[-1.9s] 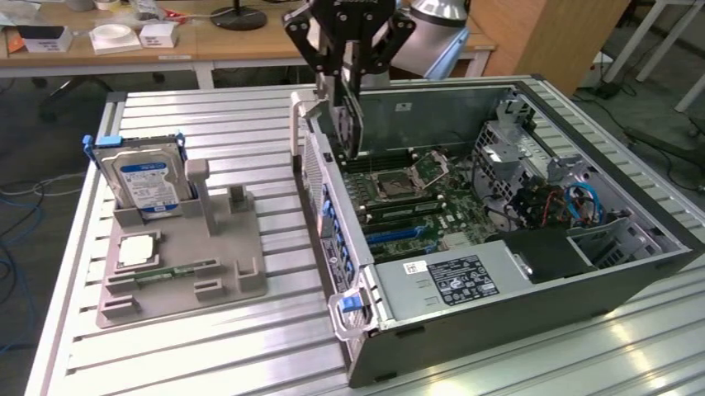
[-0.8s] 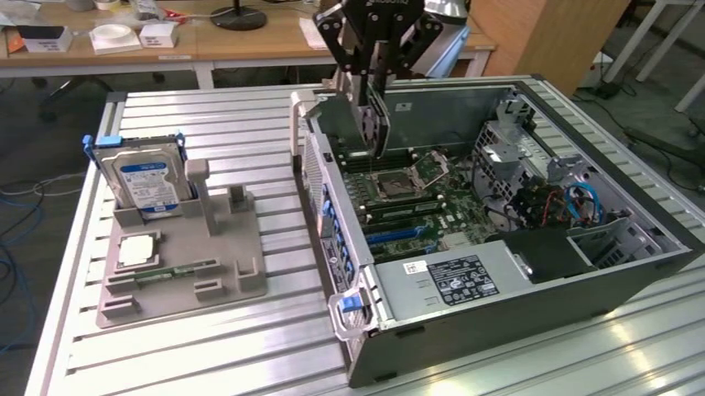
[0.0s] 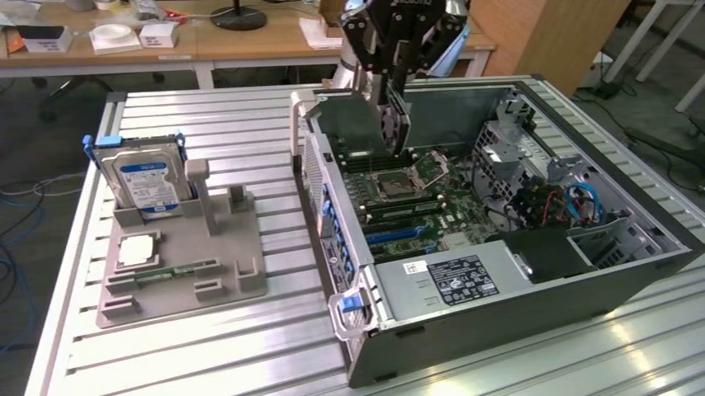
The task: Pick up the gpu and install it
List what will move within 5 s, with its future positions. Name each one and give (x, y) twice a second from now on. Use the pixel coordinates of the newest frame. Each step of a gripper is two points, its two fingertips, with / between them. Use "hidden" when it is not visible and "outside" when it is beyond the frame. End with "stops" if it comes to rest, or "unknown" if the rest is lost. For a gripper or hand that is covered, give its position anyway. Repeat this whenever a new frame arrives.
graphics card: (391, 111) (404, 109) (416, 107) (427, 106) (438, 105) (447, 104) (456, 103) stops
gripper: (392, 103)/(379, 104) (405, 102)/(393, 103) (418, 101)/(406, 102) (430, 101)/(418, 101) (442, 100)/(431, 100) (453, 99)/(442, 99) (461, 98)/(450, 99) stops

